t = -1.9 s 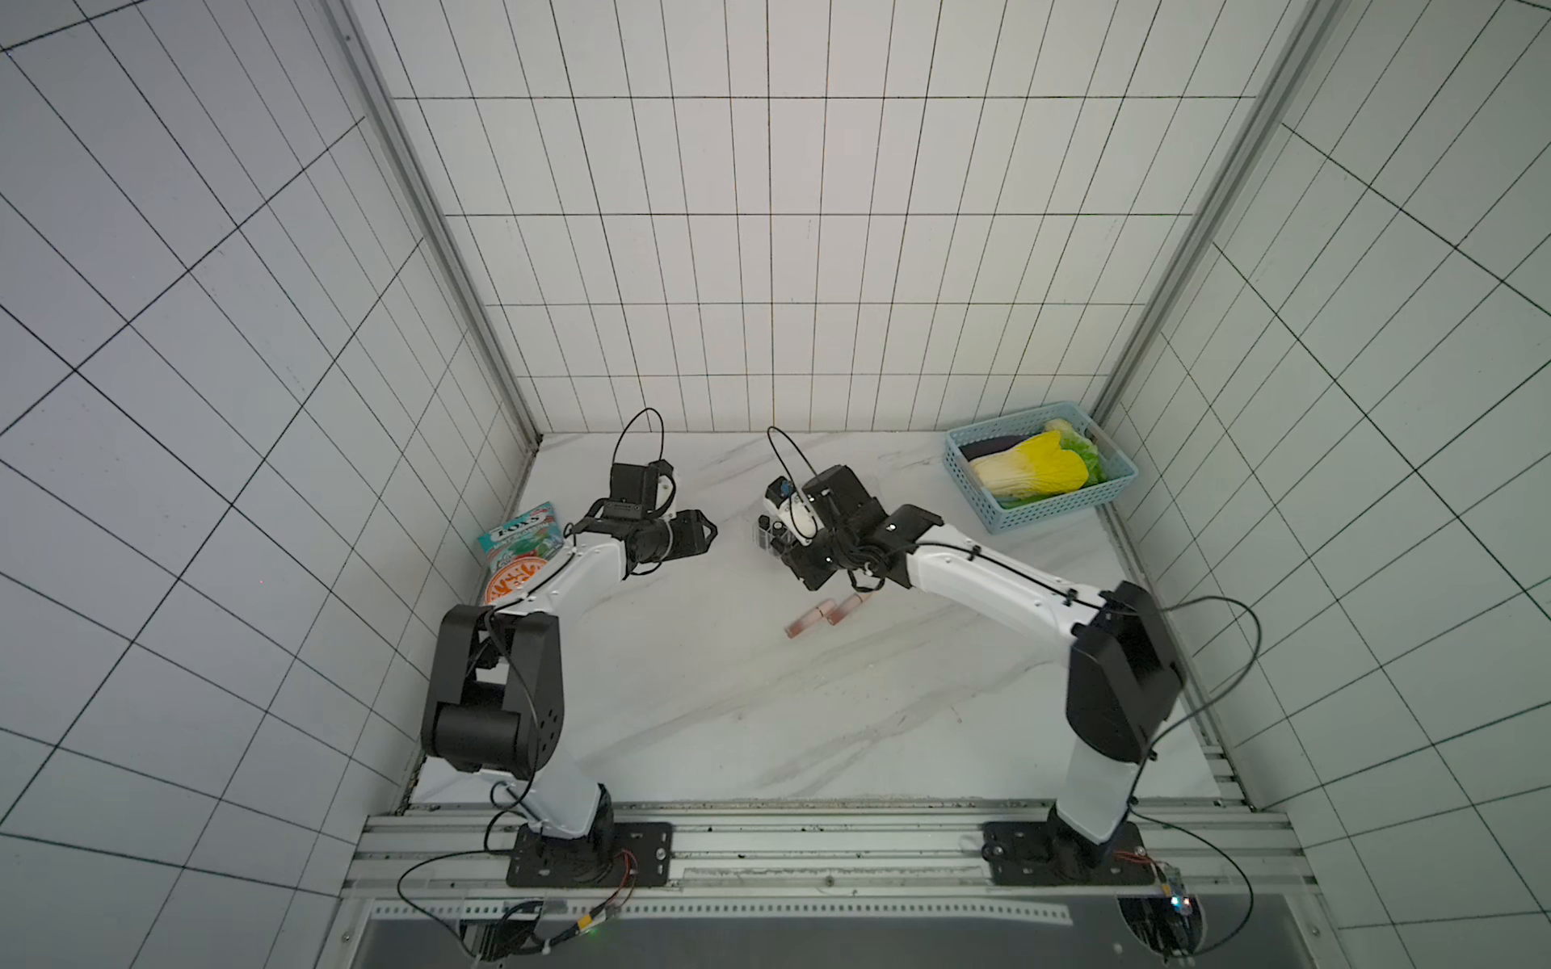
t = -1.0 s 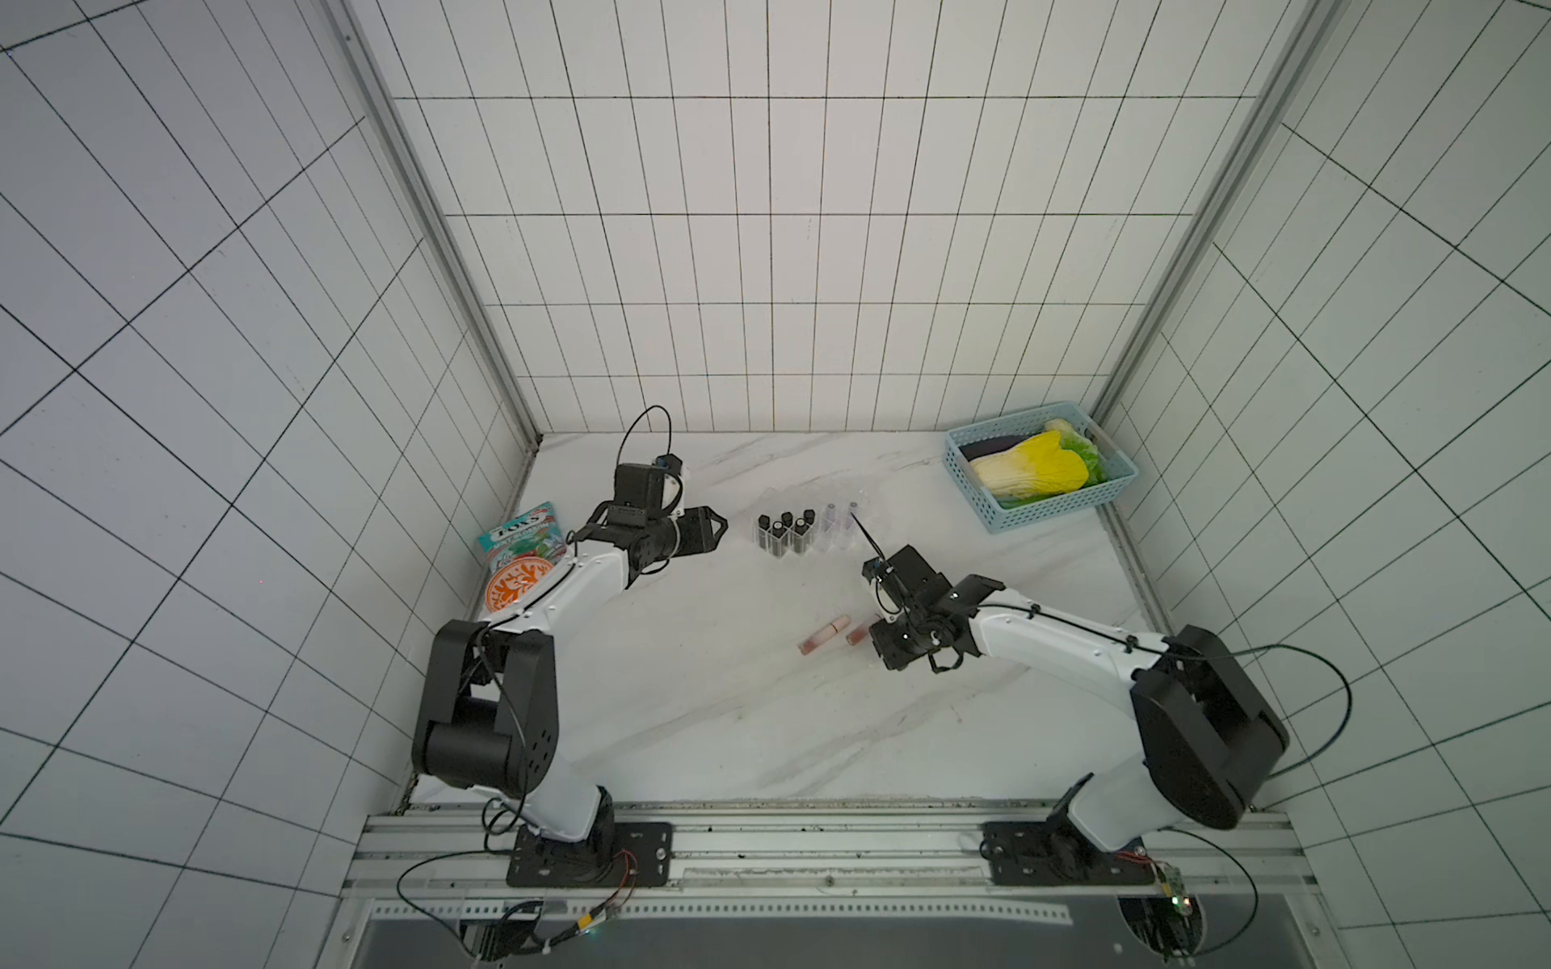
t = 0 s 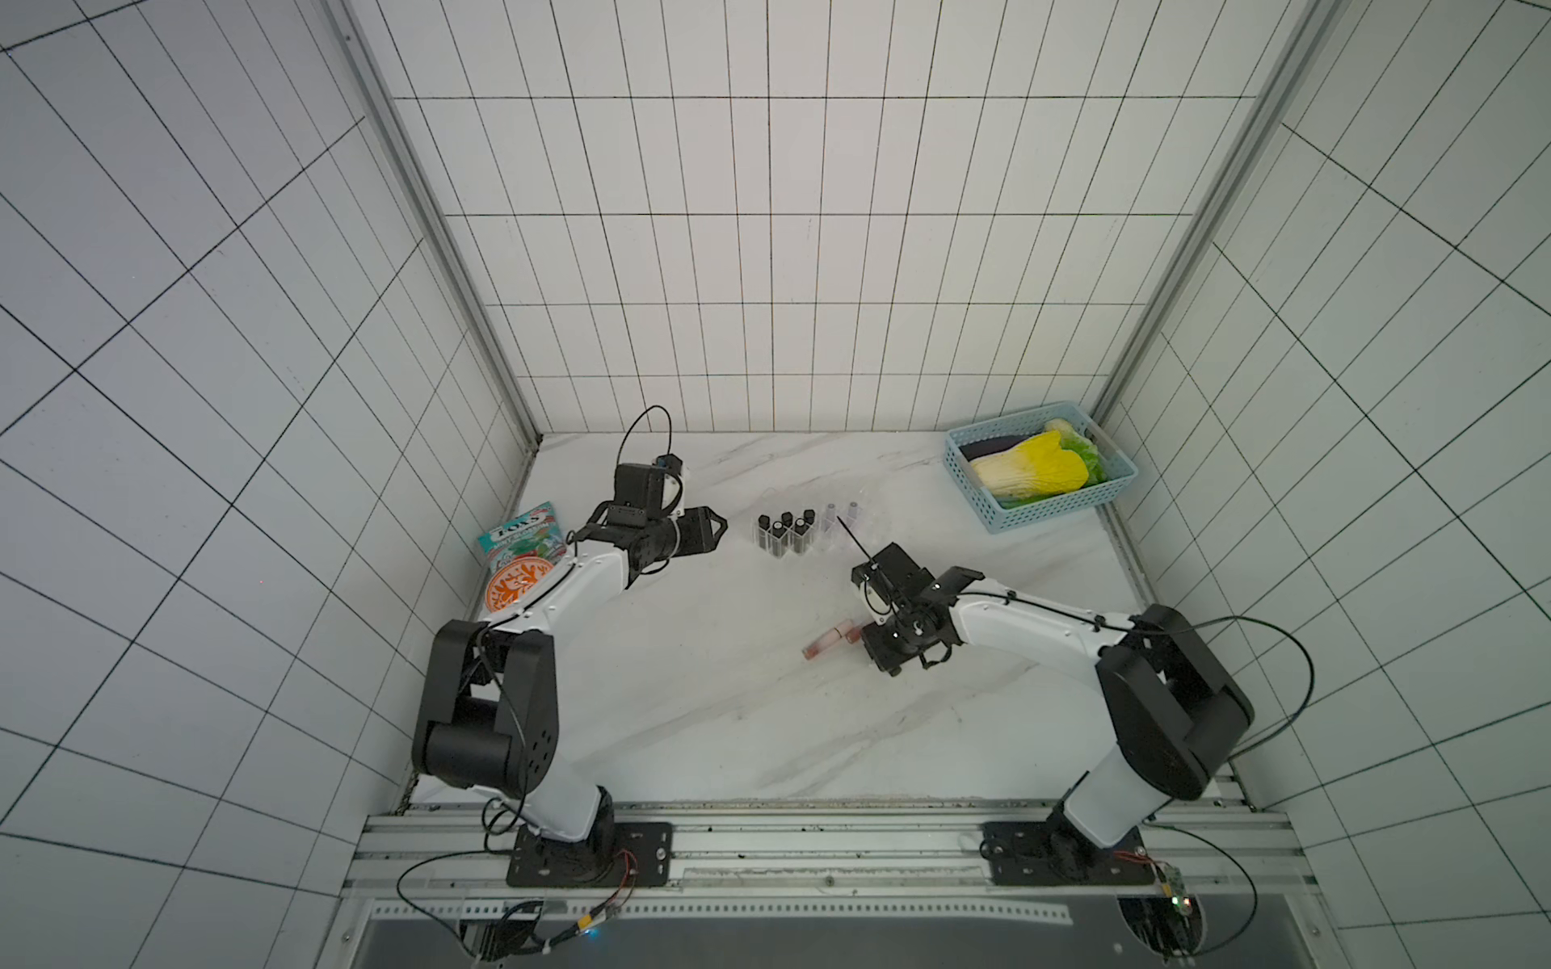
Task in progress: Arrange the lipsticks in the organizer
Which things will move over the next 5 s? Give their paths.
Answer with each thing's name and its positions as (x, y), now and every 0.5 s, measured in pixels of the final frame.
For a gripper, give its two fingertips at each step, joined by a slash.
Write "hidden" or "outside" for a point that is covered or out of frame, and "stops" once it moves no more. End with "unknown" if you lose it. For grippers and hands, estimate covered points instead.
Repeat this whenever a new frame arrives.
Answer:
black lipstick: (875, 640) (876, 617) (877, 601) (878, 600) (879, 599) (881, 598) (855, 554) (819, 521) stops
robot's left gripper: (698, 531)/(724, 527) (733, 515)/(757, 515) (828, 552)/(836, 563) (862, 579)/(865, 589) (875, 585)/(878, 593) (878, 586)/(879, 588) (852, 520)/(857, 522) (820, 491)/(826, 494) (819, 501)/(824, 503) stops
robot's right gripper: (873, 654)/(884, 649) (870, 625)/(880, 619) (879, 610)/(888, 604) (876, 608)/(884, 602) (875, 606)/(884, 599) (874, 606)/(882, 599) (890, 602)/(939, 573) (892, 615)/(943, 588) (893, 625)/(943, 597) (883, 639)/(931, 615) (883, 639)/(930, 615)

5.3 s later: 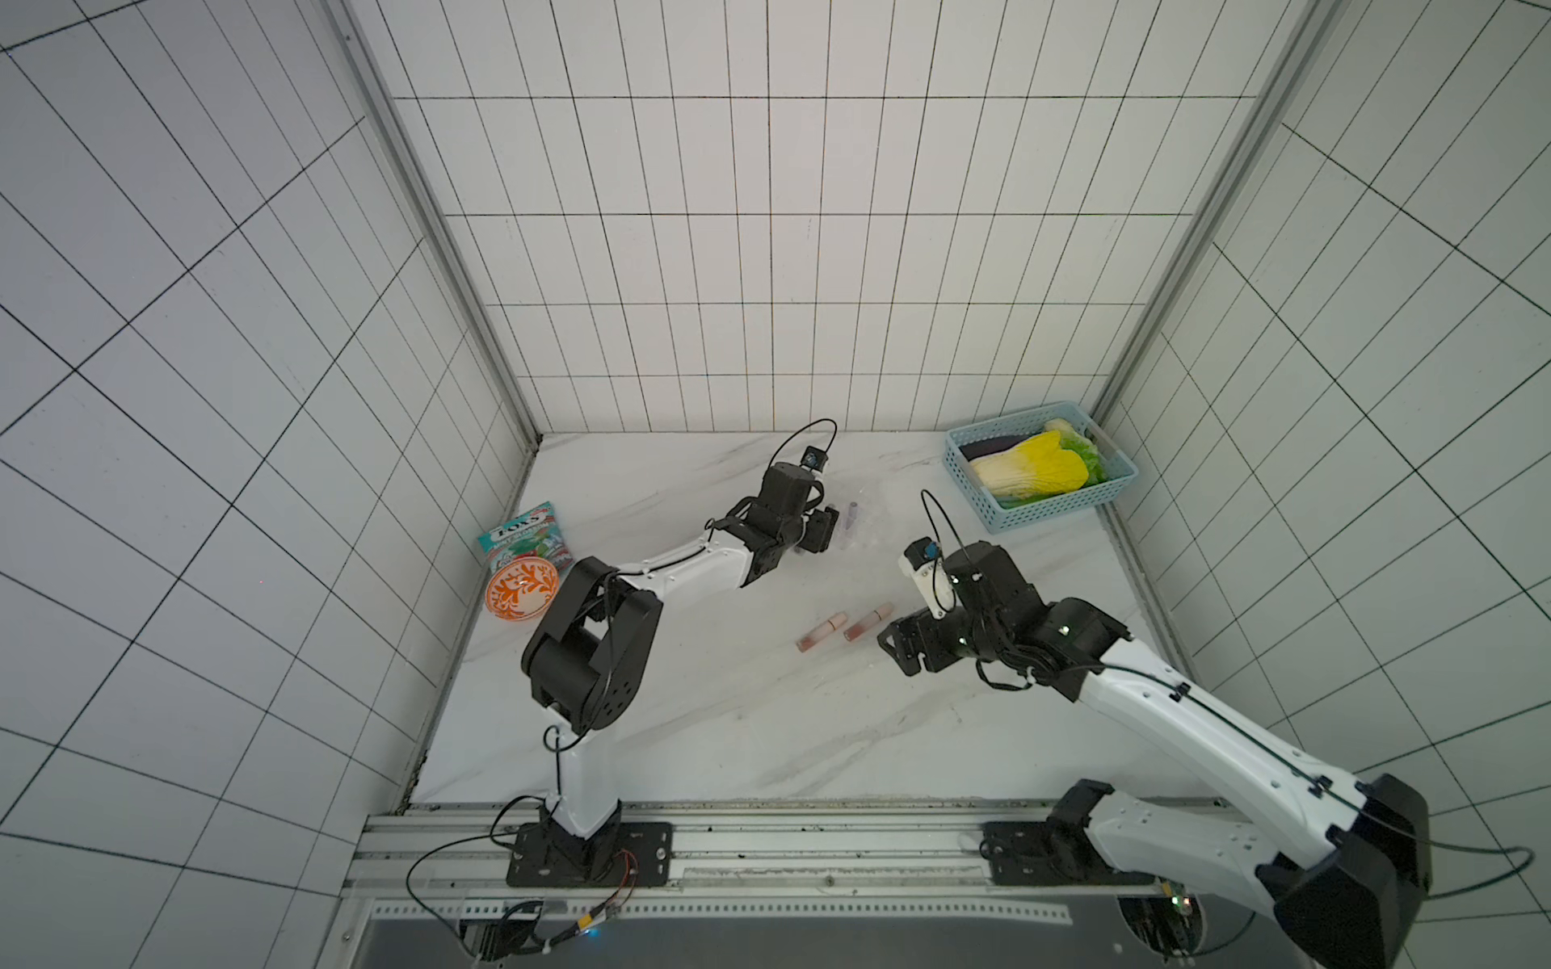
pink lip gloss tube: (865, 623) (865, 623) hidden hidden hidden hidden (877, 586) (868, 579) (860, 581) (852, 564) (840, 535)
robot's left gripper: (798, 502)/(834, 516) (720, 511)/(759, 511) (700, 515)/(738, 512) (698, 516)/(735, 513) (699, 516)/(736, 513) (700, 515)/(736, 513) (721, 523)/(760, 523) (813, 559)/(833, 568) (844, 565)/(851, 572) (844, 550)/(848, 552) (845, 509)/(850, 512)
robot's right gripper: (880, 640)/(927, 618) (873, 657)/(922, 625) (872, 655)/(913, 613) (854, 640)/(889, 598) (847, 642)/(874, 611) (866, 657)/(895, 630) (884, 642)/(893, 635) (868, 595)/(878, 588) (848, 609)/(857, 602) (847, 608)/(887, 578) (905, 583)/(959, 561)

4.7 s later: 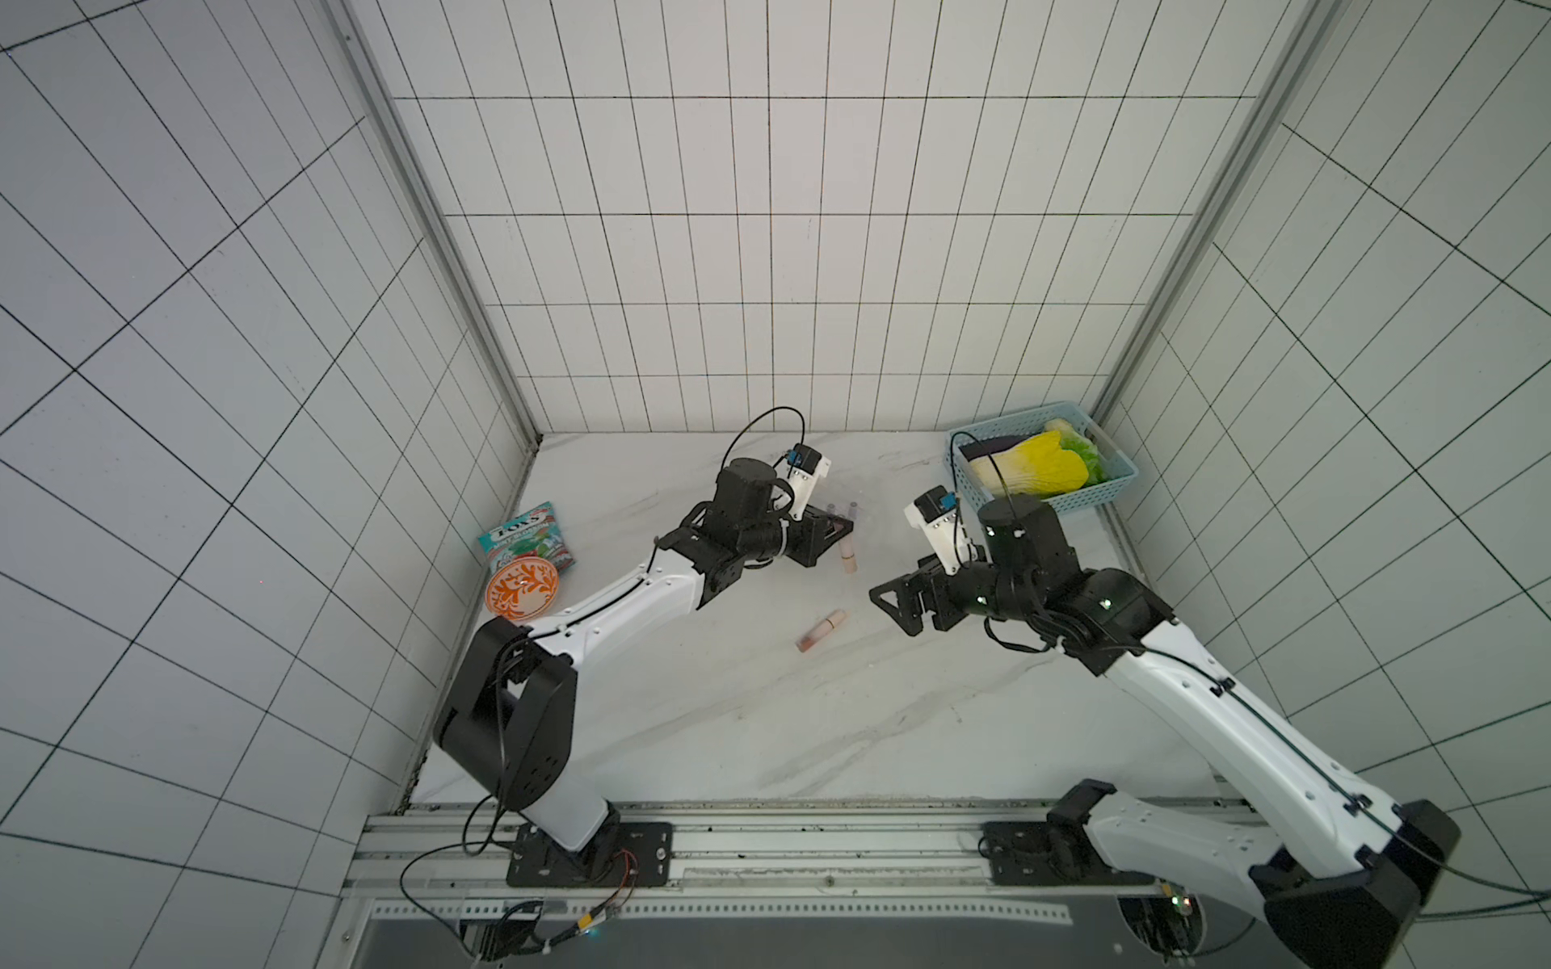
robot's left gripper: (841, 524)/(846, 526) (843, 500)/(848, 503) (845, 490)/(851, 493) (850, 485)/(855, 488) (856, 482)/(862, 484) (838, 512)/(844, 514) (800, 495)/(839, 508) (681, 530)/(717, 518) (654, 515)/(686, 500) stops
robot's right gripper: (872, 594)/(919, 566) (910, 584)/(965, 562) (907, 588)/(962, 566) (903, 590)/(957, 568) (902, 591)/(955, 568) (900, 592)/(951, 570) (872, 630)/(916, 606) (842, 664)/(884, 622) (816, 656)/(848, 610) (810, 657)/(837, 612) (828, 662)/(846, 634)

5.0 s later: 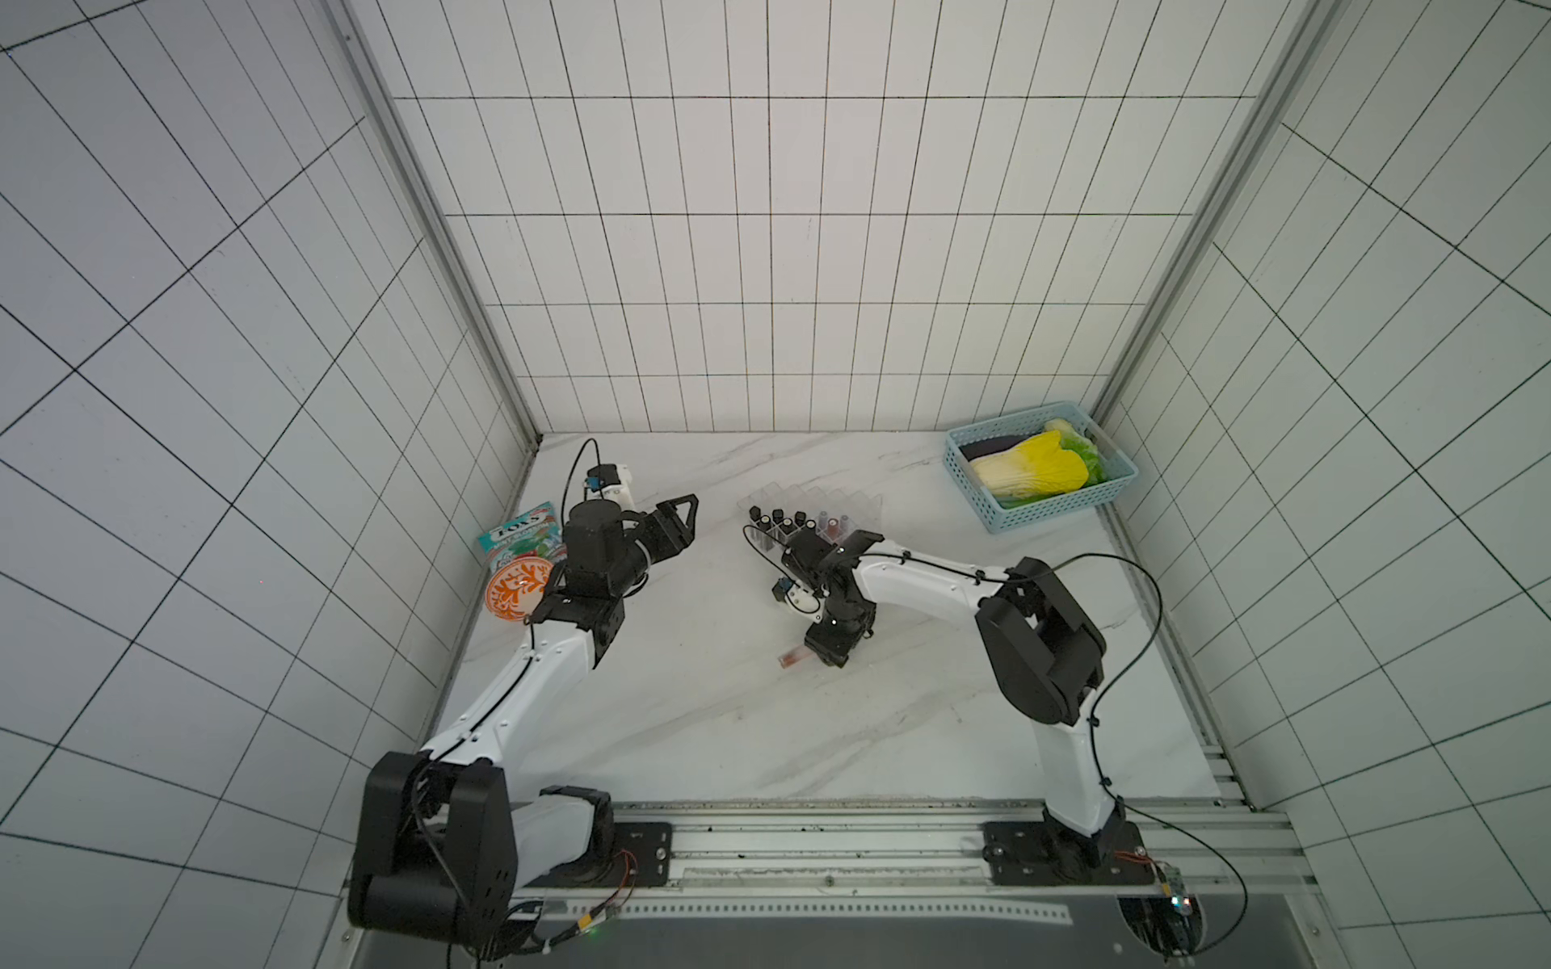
pink lip gloss tube: (807, 649) (809, 654) (795, 647) (797, 647) hidden (860, 574) (856, 576) (856, 574) (853, 524) (841, 526) (855, 533)
robot's left gripper: (662, 515)/(692, 502) (666, 516)/(696, 504) (667, 516)/(696, 504) (668, 517)/(697, 504) (675, 515)/(703, 504) (785, 507)/(804, 516) (850, 551)/(856, 561) (853, 550)/(855, 553) (856, 499)/(862, 502) (852, 496)/(858, 499) (867, 503)/(874, 507)
robot's right gripper: (828, 662)/(846, 634) (815, 666)/(845, 619) (800, 674)/(822, 635) (789, 668)/(809, 633) (814, 662)/(820, 653) (858, 592)/(866, 585) (847, 592)/(854, 586) (853, 598)/(883, 575) (911, 588)/(966, 566) (910, 597)/(958, 579) (907, 599)/(951, 581)

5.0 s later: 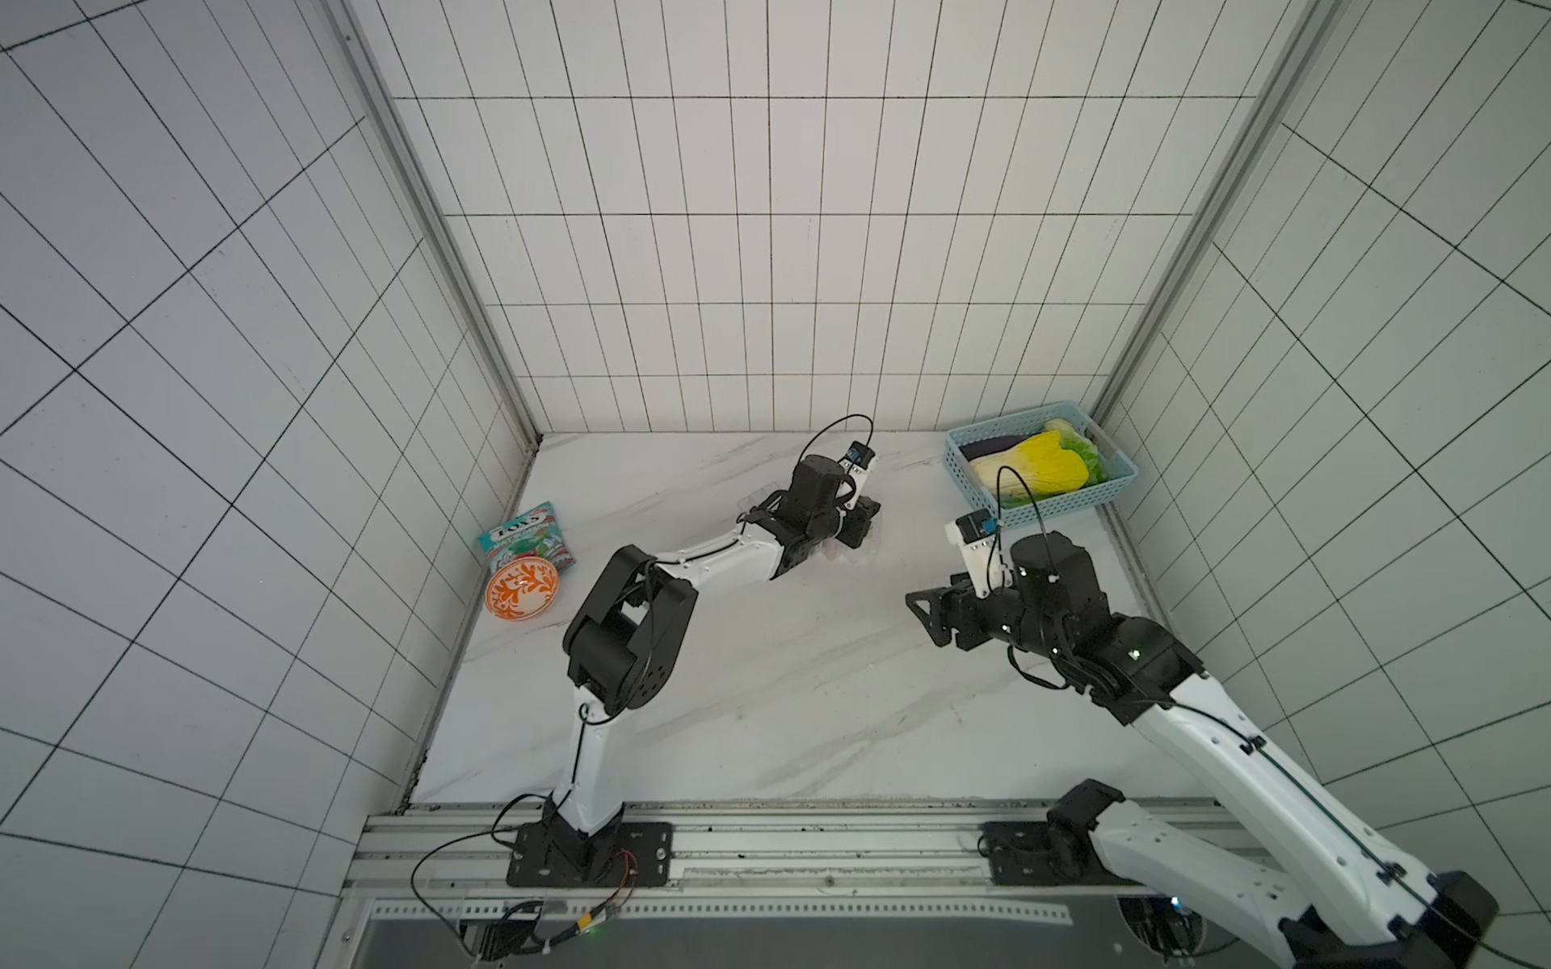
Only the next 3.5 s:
robot's left gripper: (867, 503)/(874, 507) (853, 505)/(860, 508) (842, 501)/(871, 516) (709, 474)/(750, 478) (570, 581)/(623, 565) (568, 567)/(625, 550) (591, 551)/(647, 544) (591, 550)/(648, 542)
robot's right gripper: (907, 599)/(951, 581) (908, 599)/(950, 581) (906, 600)/(958, 579) (962, 557)/(1001, 551) (1054, 555)/(1084, 561) (1041, 568)/(1106, 583) (1013, 569)/(1072, 579) (1014, 554)/(1073, 563)

